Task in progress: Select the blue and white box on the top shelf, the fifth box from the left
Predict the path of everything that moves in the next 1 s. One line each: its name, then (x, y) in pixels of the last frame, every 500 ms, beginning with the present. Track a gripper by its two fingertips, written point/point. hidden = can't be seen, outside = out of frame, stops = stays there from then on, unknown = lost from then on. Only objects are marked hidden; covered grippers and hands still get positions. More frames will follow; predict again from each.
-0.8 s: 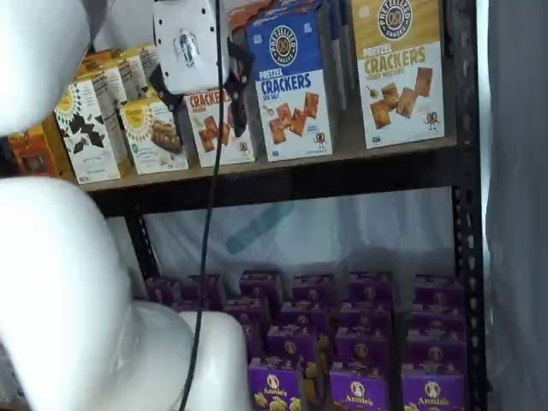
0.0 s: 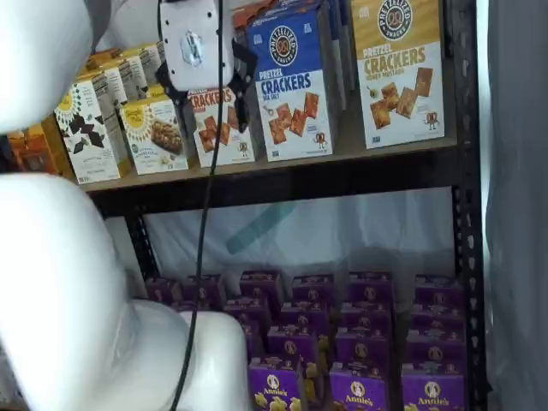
white gripper with black fingers: (188, 139)/(242, 132) (209, 115)/(261, 105) (220, 97)/(271, 86)

